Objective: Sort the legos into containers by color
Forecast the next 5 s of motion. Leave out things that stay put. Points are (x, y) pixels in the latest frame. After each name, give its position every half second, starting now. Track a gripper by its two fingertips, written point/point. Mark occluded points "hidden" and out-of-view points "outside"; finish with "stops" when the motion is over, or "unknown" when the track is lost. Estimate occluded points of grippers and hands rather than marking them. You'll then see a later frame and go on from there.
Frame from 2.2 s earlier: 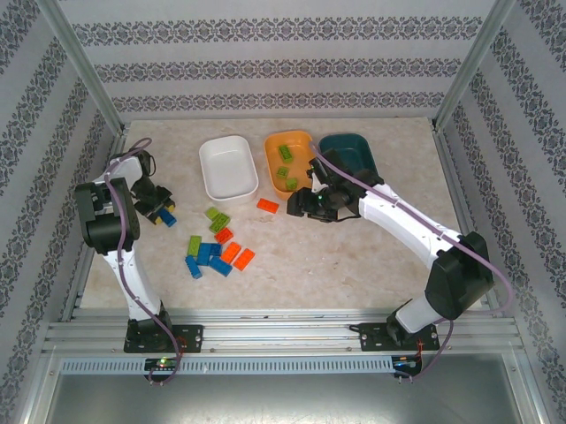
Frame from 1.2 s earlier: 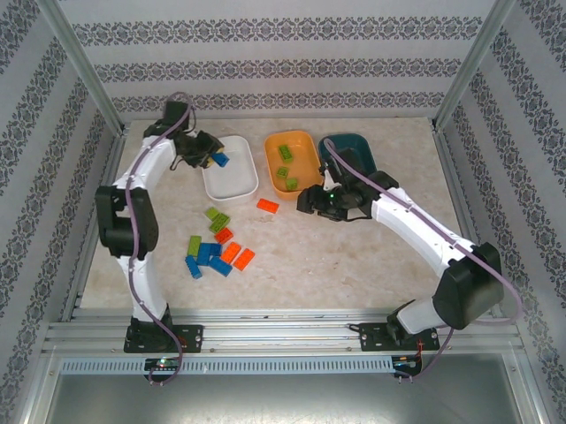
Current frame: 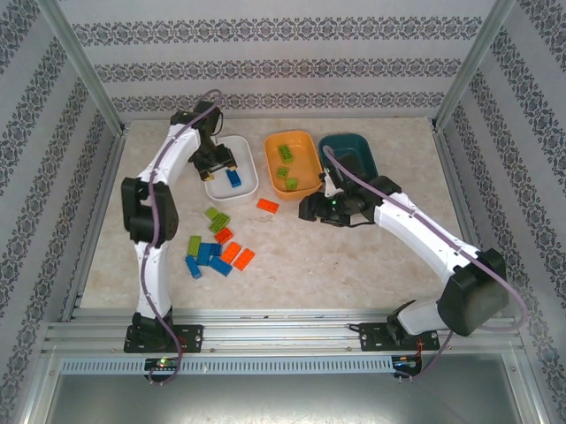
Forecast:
blue lego brick: (193, 267) (193, 267) (193, 267) (193, 267) (193, 261) (205, 211) (218, 169) (219, 179) (220, 185) stops
robot's left gripper: (213, 177)/(230, 170) (176, 255)/(195, 246) (184, 275)/(201, 264) (190, 272)/(199, 267) (192, 264)/(197, 261) (193, 202)/(198, 199) (216, 168)/(221, 166) (214, 181)/(223, 178) (209, 173)/(221, 169) (191, 207)/(203, 201) (192, 255)/(205, 247)
robot's right gripper: (303, 215)/(319, 219) (295, 218)/(311, 221) (292, 223)/(308, 225) (292, 223)/(308, 225) (292, 222)/(308, 225) (292, 221)/(309, 224) (305, 226)/(322, 229) (313, 230)/(330, 235) (307, 232)/(325, 236) (275, 238)/(293, 239) (248, 267)/(270, 258)

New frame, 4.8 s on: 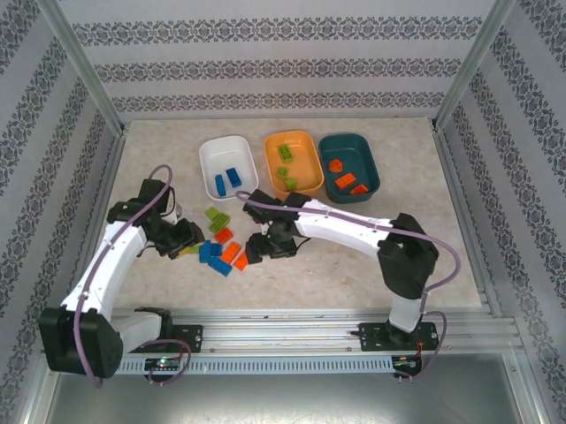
orange lego brick: (244, 259) hidden hidden (244, 259) (243, 260) (244, 260) (247, 259) (259, 251) (298, 212) (338, 177) (341, 170)
robot's left gripper: (189, 249)/(201, 243) (192, 254)/(205, 247) (184, 255)/(199, 247) (175, 256)/(193, 247) (174, 257)/(192, 247) (174, 257)/(193, 248) (175, 257)/(193, 248) (176, 257)/(194, 248) (180, 256)/(198, 246) stops
robot's right gripper: (256, 260)/(277, 257) (246, 274)/(266, 258) (243, 273)/(263, 254) (240, 266)/(259, 248) (238, 267)/(255, 251) (237, 266)/(255, 253) (239, 265)/(254, 253) (251, 258)/(266, 250) (287, 209)/(305, 207) (343, 163)/(359, 172) (337, 163)/(355, 175)

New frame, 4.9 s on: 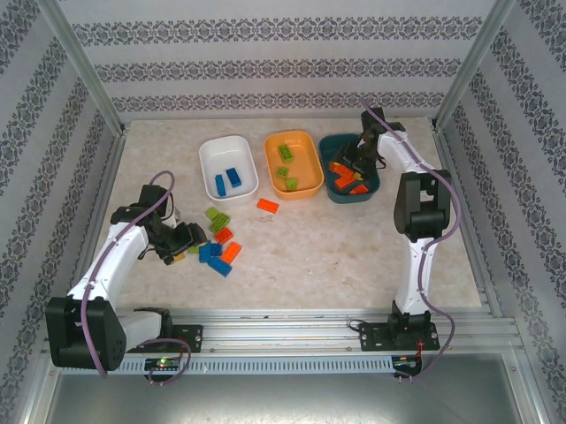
orange lego brick: (267, 206) (267, 206) (267, 206) (267, 206) (268, 206) (271, 209) (284, 220) (282, 220) (280, 220) (282, 220) (288, 223)
robot's right gripper: (338, 164)/(354, 175) (334, 162)/(354, 173) (277, 199)/(290, 204) (262, 204)/(265, 206) (261, 202)/(261, 202) (267, 203)/(267, 203) (287, 228)/(287, 228) (276, 224)/(301, 228) (269, 219)/(295, 223) (274, 219)/(294, 222) (281, 222)/(298, 224)

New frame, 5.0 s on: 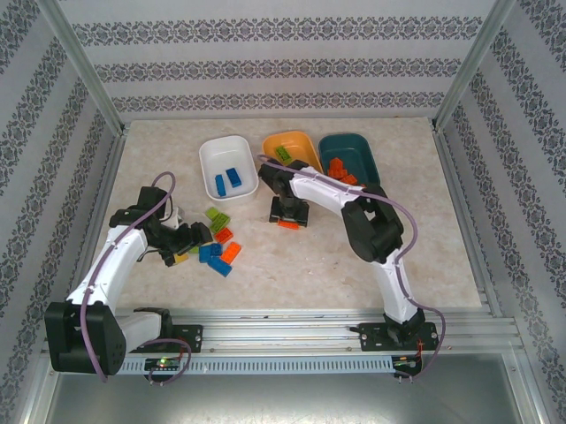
orange lego brick: (288, 223) (316, 198) (347, 172) (350, 170) (353, 168) stops
robot's left gripper: (188, 256)/(209, 243) (188, 255)/(210, 241) (186, 256)/(212, 240) (182, 258)/(210, 243) (181, 256)/(209, 242) (160, 258)/(190, 243) (151, 261)/(182, 245) stops
robot's right gripper: (281, 222)/(298, 224) (307, 196)/(325, 202) (343, 163)/(358, 173) (341, 162)/(358, 176) (327, 159)/(348, 170) (248, 264)/(271, 258) (228, 253)/(253, 256) (230, 256)/(254, 259) (225, 252)/(249, 256) stops

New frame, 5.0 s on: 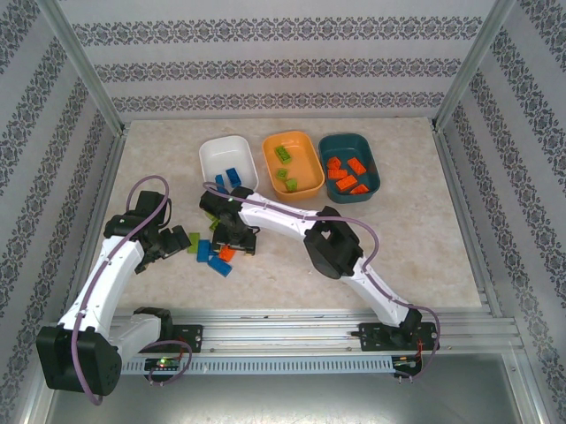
orange lego brick: (228, 252) (226, 251) (232, 252) (241, 252) (295, 215) (328, 187) (338, 170) (344, 159) stops
robot's left gripper: (149, 261)/(180, 245) (150, 261)/(181, 245) (150, 261)/(182, 245) (150, 262)/(182, 246) (157, 262)/(189, 247) (183, 254)/(210, 240) (195, 254)/(222, 242) (198, 255)/(226, 245) (209, 244)/(237, 244) (212, 239)/(239, 242) (212, 240)/(238, 244)
robot's right gripper: (224, 250)/(246, 253) (223, 250)/(245, 252) (229, 251)/(245, 253) (238, 250)/(245, 250) (277, 227)/(283, 228) (345, 168)/(350, 172) (347, 159)/(357, 165) (351, 155)/(365, 166) (329, 224)/(345, 234) (324, 229)/(340, 239) (322, 227)/(337, 237)

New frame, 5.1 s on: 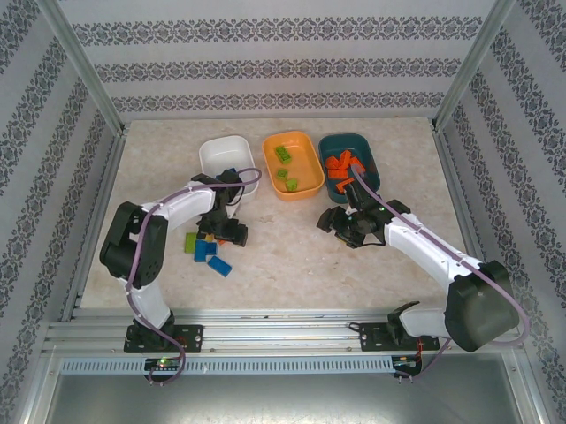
orange lego brick: (224, 237) (224, 237) (224, 237) (228, 239) (229, 239) hidden hidden hidden (346, 185) stops
robot's left gripper: (213, 241)/(238, 245) (215, 242)/(237, 247) (214, 236)/(237, 242) (225, 243)/(242, 246) (225, 242)/(242, 246) (231, 243)/(240, 245) (248, 244)/(257, 245) (311, 185)/(319, 184) (342, 188)/(352, 184) (341, 186)/(354, 180) (266, 182)/(283, 180)
robot's right gripper: (321, 227)/(337, 237) (321, 228)/(336, 239) (317, 232)/(333, 242) (316, 232)/(332, 242) (310, 233)/(326, 242) (311, 232)/(327, 241) (341, 229)/(355, 242) (352, 238)/(365, 252) (356, 236)/(370, 250) (356, 235)/(369, 249) (293, 249)/(312, 253)

